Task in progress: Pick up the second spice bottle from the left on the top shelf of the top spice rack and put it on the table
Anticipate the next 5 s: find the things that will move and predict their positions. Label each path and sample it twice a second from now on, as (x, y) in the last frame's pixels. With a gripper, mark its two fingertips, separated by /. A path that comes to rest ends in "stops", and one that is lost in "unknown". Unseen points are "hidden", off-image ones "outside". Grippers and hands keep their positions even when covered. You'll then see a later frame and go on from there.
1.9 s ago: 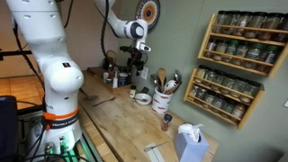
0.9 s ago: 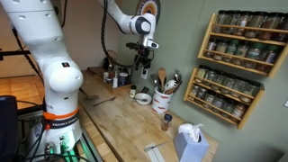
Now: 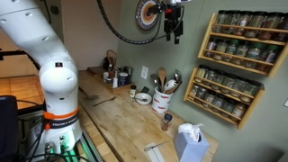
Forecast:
glass spice bottle with black lid and green herbs: (230, 23) (230, 23) (230, 23) (230, 23) (230, 23) (230, 23) (230, 23) (230, 23) (230, 23) (230, 22) (232, 16)
gripper: (177, 44)/(169, 41) (195, 25)/(185, 24) (195, 25)/(185, 24) (217, 15)/(208, 9) (235, 7)/outside (242, 9)/(234, 2) (243, 12)/(235, 7) (243, 14)/(234, 10) (241, 16)/(234, 13) (240, 15)/(234, 13) (243, 7)/(237, 5)

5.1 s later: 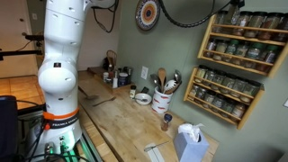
glass spice bottle with black lid and green herbs: (232, 15) (235, 7) (222, 9) (208, 12) (193, 25) (178, 52) (167, 73) (161, 88) (161, 92) (153, 96) (149, 99)
gripper: (243, 6)/(238, 4) outside outside (222, 1)/outside (202, 18)/(194, 17) (187, 46)/(180, 44) (165, 77)/(161, 73) (165, 85)/(161, 81) (165, 89)/(162, 85) (158, 92)/(155, 88) (155, 98)/(151, 94)

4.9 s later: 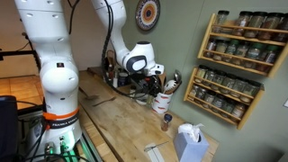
glass spice bottle with black lid and green herbs: (150, 99) (148, 101) (148, 101) (149, 104) (149, 106) (150, 108) (151, 110) (153, 113) (151, 115) (149, 116) (148, 117)
gripper: (156, 96)/(151, 93) (151, 98)/(147, 95) (152, 99)/(148, 95) (152, 101)/(147, 97) (152, 105)/(147, 101) (155, 104)/(150, 100) (156, 107)/(151, 103) (158, 111)/(153, 107) (160, 113)/(152, 106) (152, 119)/(143, 111) (149, 118)/(141, 109)

